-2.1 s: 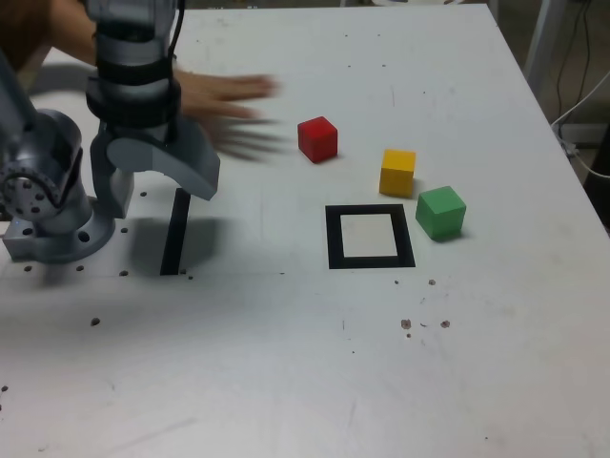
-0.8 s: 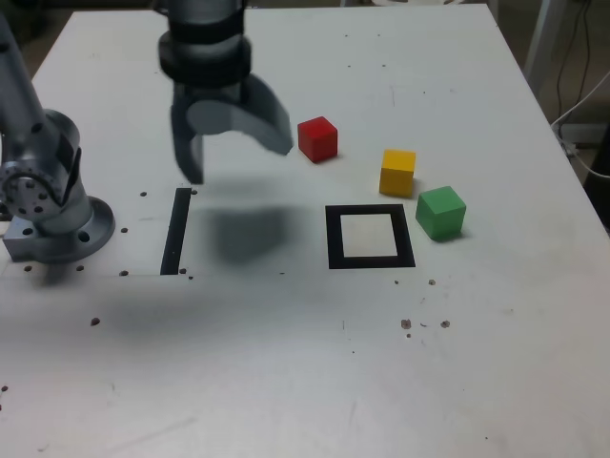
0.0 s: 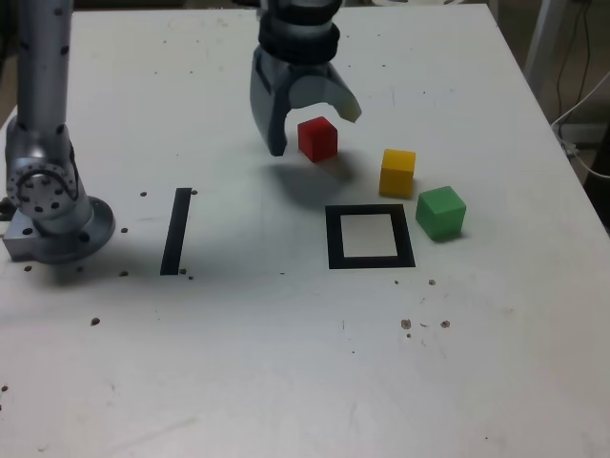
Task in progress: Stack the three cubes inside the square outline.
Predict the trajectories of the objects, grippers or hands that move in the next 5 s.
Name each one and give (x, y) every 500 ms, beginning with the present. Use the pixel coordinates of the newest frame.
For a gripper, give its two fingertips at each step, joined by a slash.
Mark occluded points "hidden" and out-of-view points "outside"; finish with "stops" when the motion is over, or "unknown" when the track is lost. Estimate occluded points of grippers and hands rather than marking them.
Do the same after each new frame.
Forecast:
red cube: (317, 139) (317, 139) (315, 139) (320, 147) (329, 159) (339, 171) (353, 194) (361, 213) (362, 224) stops
gripper: (342, 140)/(275, 145) (341, 151)/(290, 152) (311, 152)/(293, 152) (302, 151)/(290, 151) (306, 148)/(293, 147) (335, 179)/(319, 178) (356, 207)/(340, 204) (366, 226)/(350, 224) (417, 243)/(338, 229) (420, 207)/(338, 198) (439, 167)/(359, 160)

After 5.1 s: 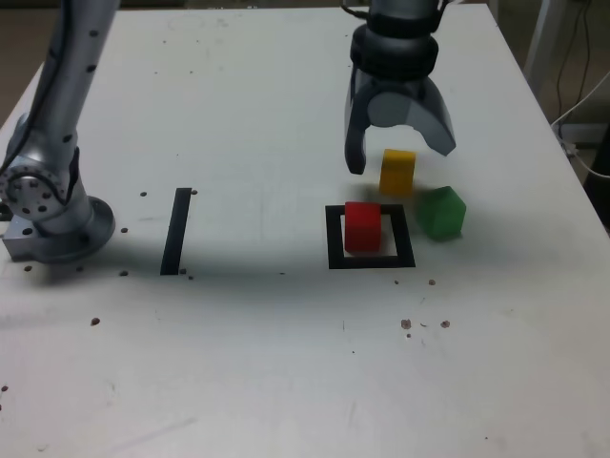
yellow cube: (397, 173) (397, 173) (393, 171) (386, 170) (375, 152) (367, 157) (363, 181) (365, 194) (363, 198) stops
gripper: (439, 172)/(361, 163) (428, 196)/(362, 179) (384, 188)/(364, 182) (380, 183)/(366, 179) (376, 168)/(361, 164) (356, 176)/(339, 173) (360, 195)/(342, 191) (364, 211)/(347, 207) (411, 230)/(332, 208) (412, 203)/(331, 184) (480, 143)/(393, 125)

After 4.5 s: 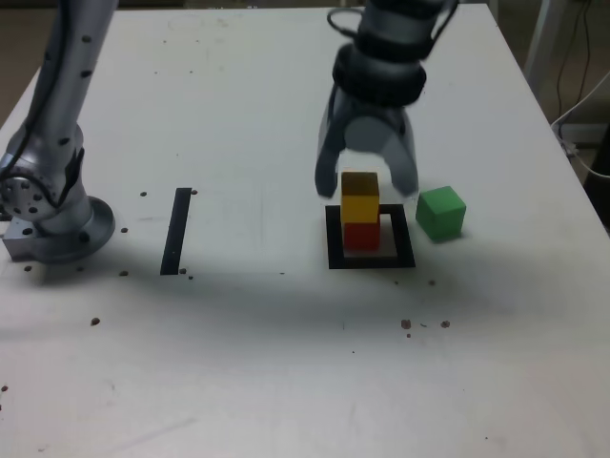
green cube: (440, 212) (440, 212) (440, 212) (440, 212) (442, 212) (450, 216) (446, 215) (441, 214) (417, 190) (392, 167) (368, 143)
gripper: (412, 203)/(331, 184) (480, 143)/(393, 125) (511, 172)/(427, 143) (496, 208)/(423, 167) (487, 222)/(419, 180) (496, 249)/(433, 211) (448, 227)/(431, 217) (444, 225)/(432, 218) (454, 184)/(441, 178) (424, 146)/(408, 142) (371, 157)/(355, 154)

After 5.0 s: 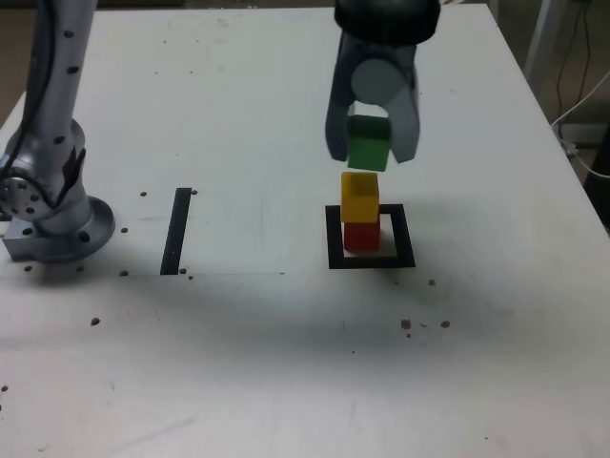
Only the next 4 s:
green cube: (368, 143) (365, 156) (363, 164) stops
gripper: (371, 157)/(355, 154) (366, 172)/(351, 169) (369, 179)/(349, 177) (425, 185)/(338, 172) (423, 173)/(334, 162) (360, 130)/(270, 121) (272, 144)/(184, 133) (237, 192)/(153, 180) (228, 200)/(144, 189)

